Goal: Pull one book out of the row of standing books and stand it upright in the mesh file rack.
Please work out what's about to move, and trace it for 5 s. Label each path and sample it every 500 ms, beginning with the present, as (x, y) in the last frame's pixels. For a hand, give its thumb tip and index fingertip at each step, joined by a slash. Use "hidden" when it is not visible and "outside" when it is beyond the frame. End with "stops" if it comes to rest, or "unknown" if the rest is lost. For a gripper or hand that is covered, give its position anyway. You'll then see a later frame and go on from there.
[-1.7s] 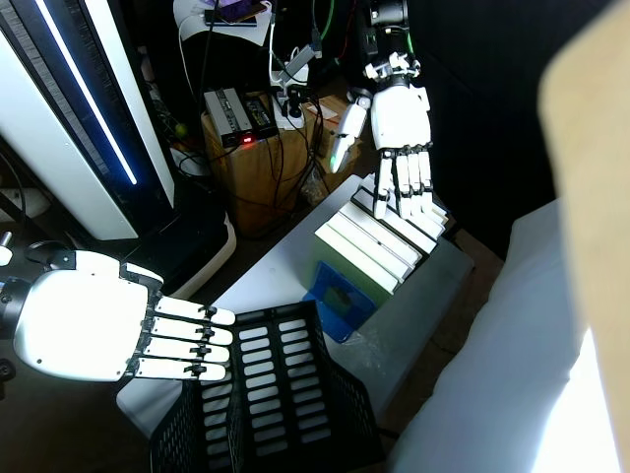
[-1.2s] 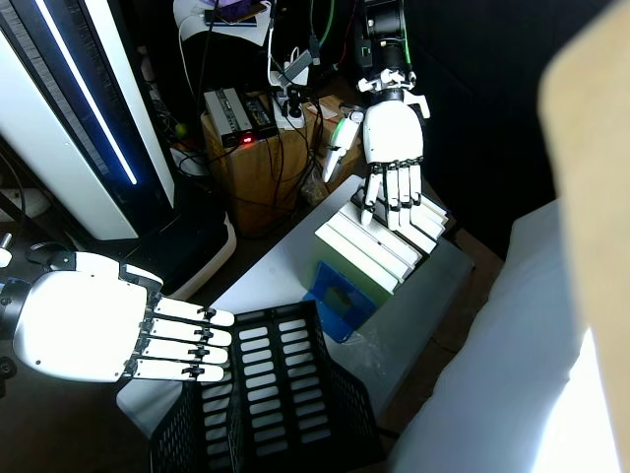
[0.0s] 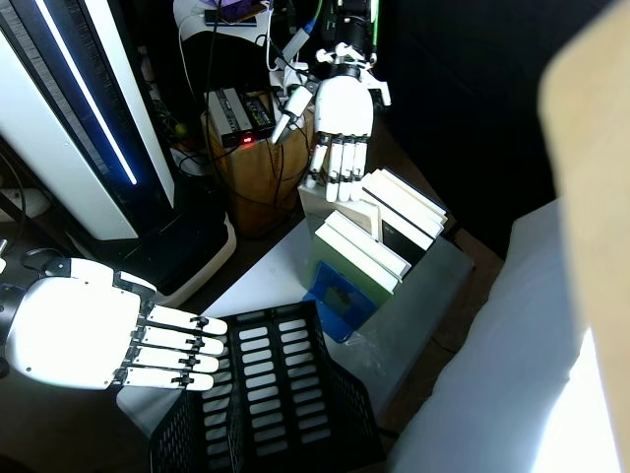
beige hardcover book: (342, 230) (334, 224) (329, 220) (326, 218) stops
left robot hand: (177, 315)/(225, 327) (175, 317)/(223, 330) (173, 318)/(221, 331) (174, 309)/(221, 323) (204, 269)/(251, 272) (255, 223)/(289, 208) (289, 200)/(316, 174) (308, 190)/(339, 164) (313, 180)/(345, 156) (314, 163)/(347, 137) (313, 157)/(346, 130)
right robot hand: (274, 141)/(309, 186) (263, 132)/(295, 178) (257, 123)/(285, 169) (273, 117)/(295, 160) (339, 106)/(395, 138) (387, 97)/(458, 107) (408, 88)/(481, 87) (416, 78)/(482, 76) (415, 74)/(480, 75) (414, 70)/(476, 72) (413, 68)/(474, 71)

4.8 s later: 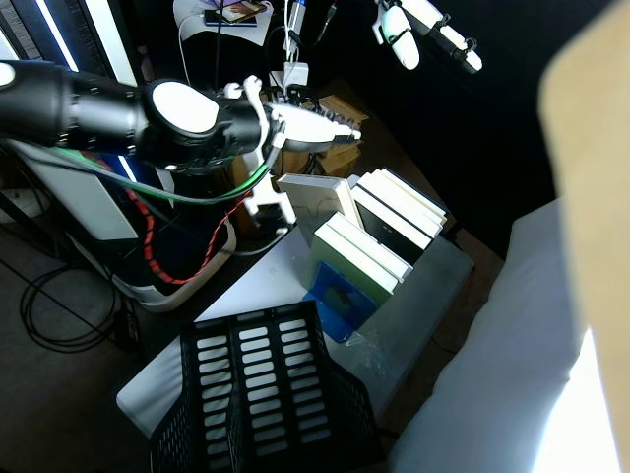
left robot hand: (315, 153)/(348, 125) (309, 163)/(343, 137) (303, 173)/(338, 150) (298, 183)/(334, 161) (298, 189)/(336, 167) (297, 192)/(335, 171) (296, 195)/(331, 178) (294, 197)/(323, 186) (293, 199)/(317, 191) stops
right robot hand: (412, 68)/(474, 71) (413, 68)/(474, 70) (413, 69)/(474, 70) (414, 69)/(475, 68) (418, 66)/(479, 63) (421, 62)/(480, 57) (422, 61)/(480, 55) stops

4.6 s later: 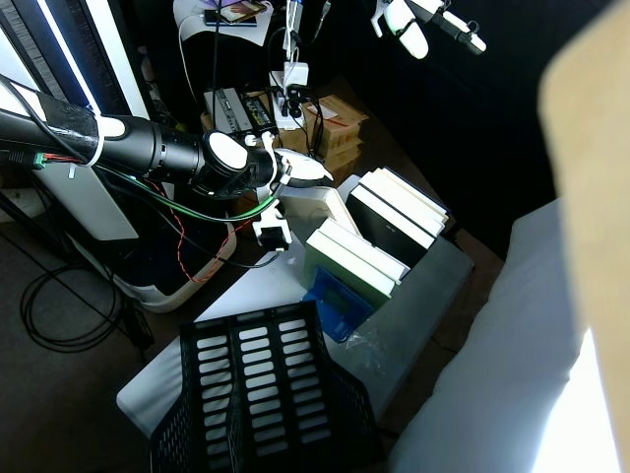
beige hardcover book: (318, 223) (320, 218) (325, 215) (341, 216) (360, 218) (385, 222) (411, 221) (442, 227) (402, 290) (346, 325) (325, 332)
left robot hand: (293, 199)/(317, 191) (292, 194)/(316, 186) (294, 189)/(319, 181) (304, 186)/(332, 178) (315, 186)/(349, 177) (333, 186)/(376, 174) (362, 192)/(415, 172) (376, 186)/(438, 168) (336, 218)/(408, 195) (290, 254)/(360, 230) (279, 270)/(340, 255)
right robot hand: (423, 57)/(479, 52) (422, 56)/(479, 51) (422, 54)/(480, 49) (425, 51)/(483, 47) (426, 52)/(486, 46) (429, 51)/(490, 46) (429, 55)/(492, 53) (427, 60)/(491, 57) (424, 66)/(489, 61) stops

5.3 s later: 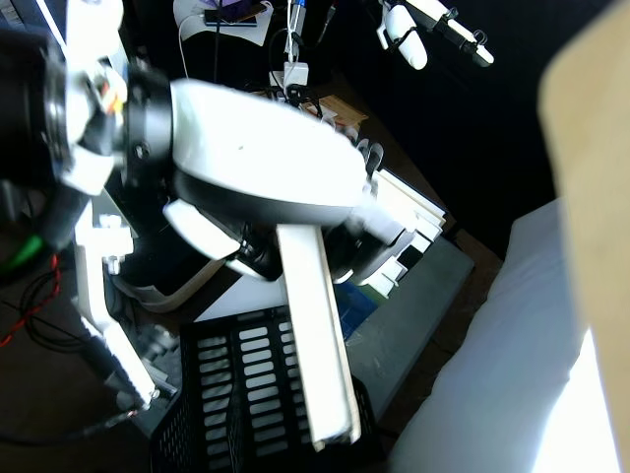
beige hardcover book: (317, 333) (298, 347) (300, 362) (302, 379) (304, 396) (303, 404) (303, 376) (304, 355) stops
left robot hand: (277, 276)/(332, 269) (266, 299)/(317, 299) (270, 317)/(317, 318) (277, 338)/(322, 338) (283, 359)/(327, 359) (283, 368)/(326, 371) (281, 368)/(345, 366) (278, 358)/(354, 340) (274, 343)/(349, 307) (257, 303)/(335, 268) (236, 257)/(318, 228)
right robot hand: (421, 68)/(486, 65) (418, 71)/(482, 70) (417, 72)/(480, 73) (417, 73)/(479, 75) (416, 74)/(477, 78) (419, 73)/(479, 77) (418, 75)/(479, 79) (416, 77)/(478, 80) (415, 79)/(478, 82) (411, 73)/(483, 77) (407, 66)/(490, 72)

